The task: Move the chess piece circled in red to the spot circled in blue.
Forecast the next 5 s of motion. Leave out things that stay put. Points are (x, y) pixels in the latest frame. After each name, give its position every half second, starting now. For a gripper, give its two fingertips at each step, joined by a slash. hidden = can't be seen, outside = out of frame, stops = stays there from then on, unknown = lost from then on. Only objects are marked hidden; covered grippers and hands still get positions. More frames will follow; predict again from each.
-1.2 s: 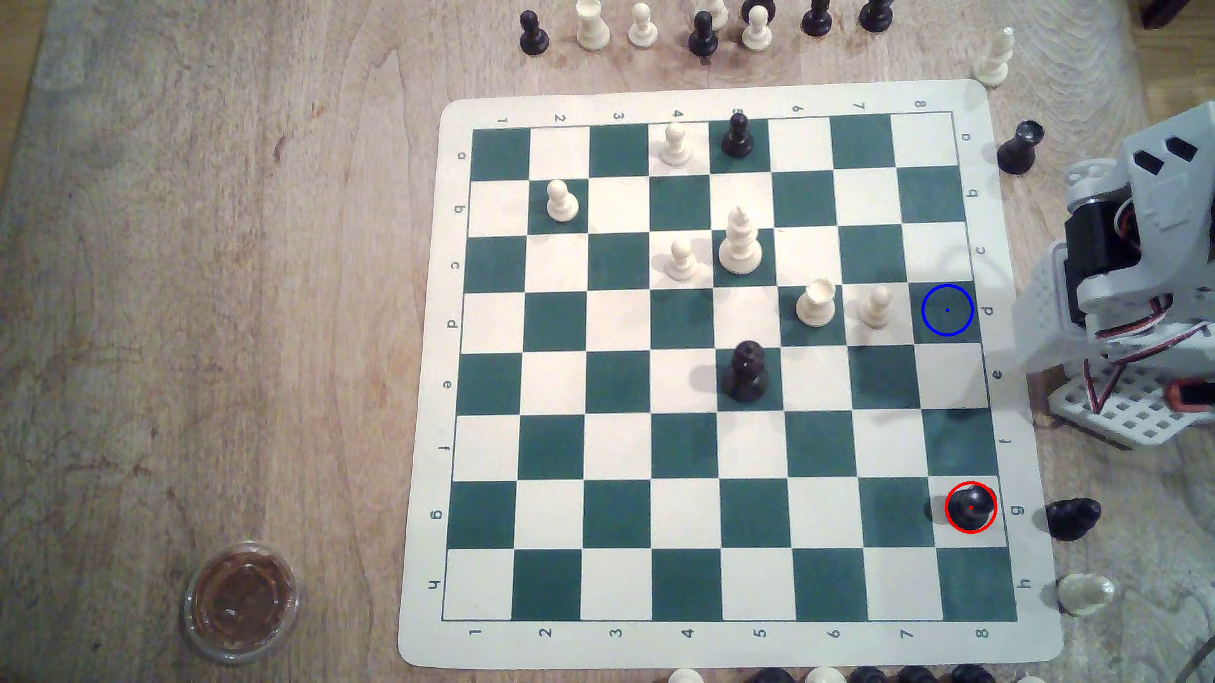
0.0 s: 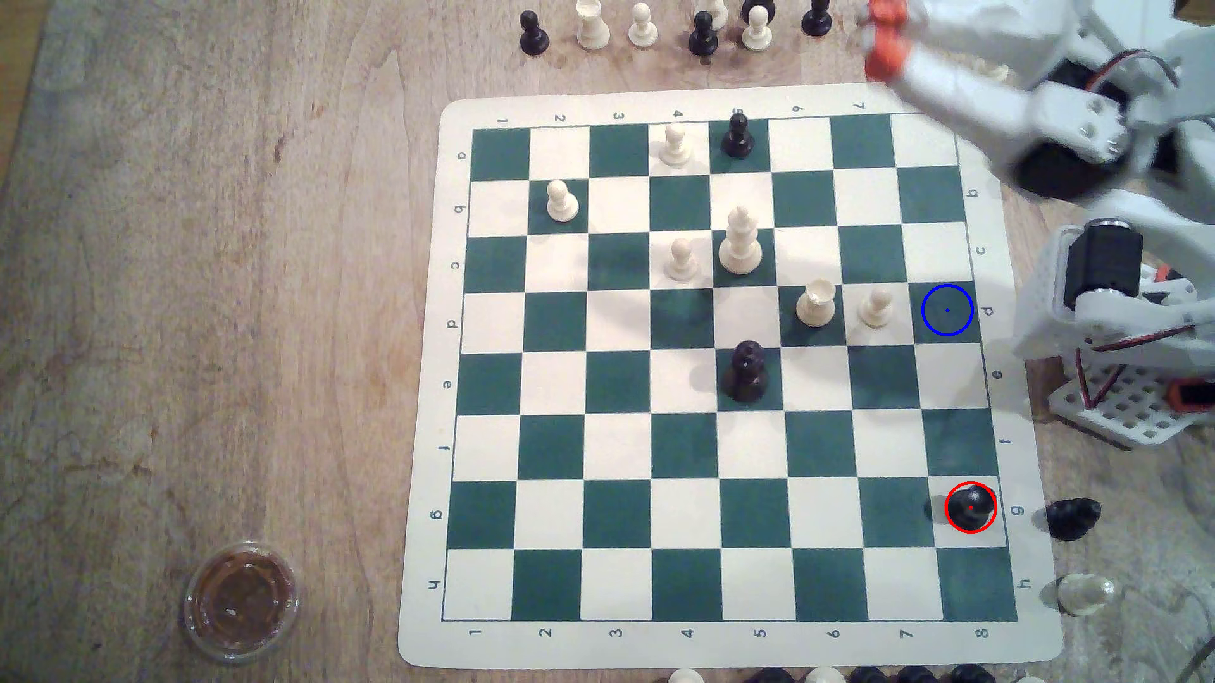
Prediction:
black chess piece: (970, 507) (970, 507) (970, 507) (970, 507) (970, 507) hidden hidden hidden hidden hidden (951, 309)
gripper: (829, 50)/(827, 62) (934, 330)/(965, 383) (994, 410)/(1036, 444) (989, 452)/(1030, 480) (983, 474)/(1016, 497) (969, 492)/(994, 509) (961, 503)/(981, 518) (971, 501)/(990, 515) (971, 493)/(988, 505) (984, 387)/(998, 402) (962, 302)/(970, 319)

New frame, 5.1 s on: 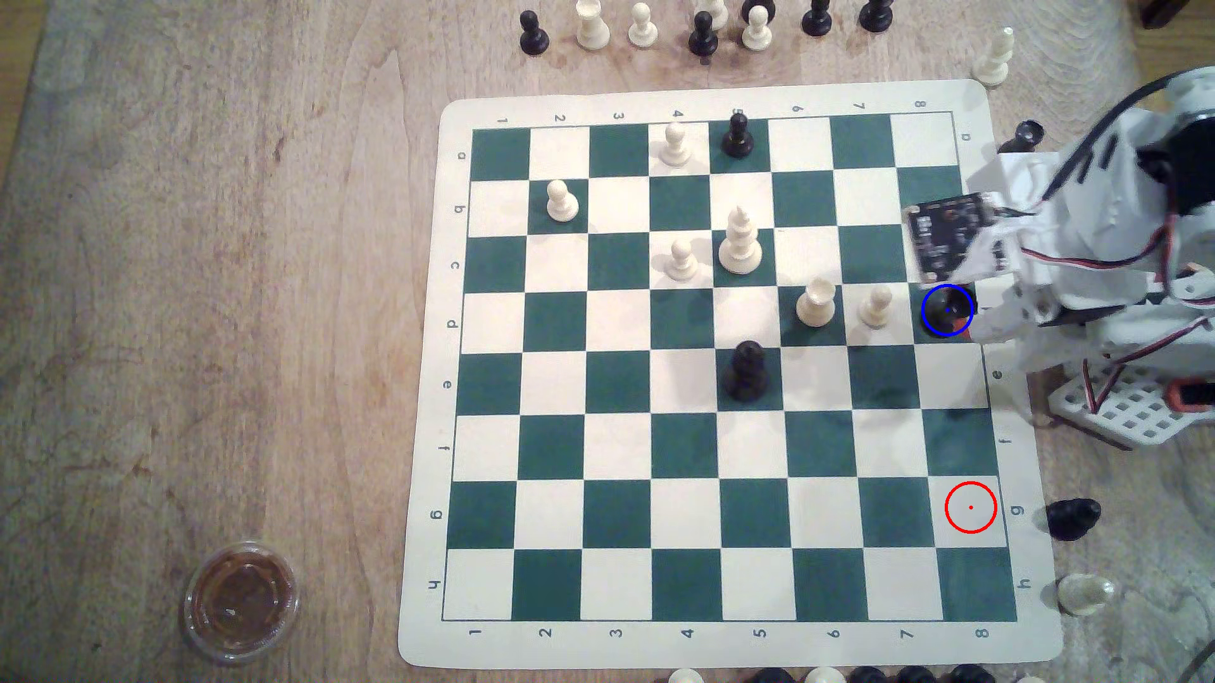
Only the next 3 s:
gripper: (966, 299)/(973, 317) (962, 296)/(968, 312) (950, 292)/(955, 309) (949, 294)/(954, 310) (952, 294)/(957, 313) (942, 279)/(960, 339) (713, 213)/(713, 214)

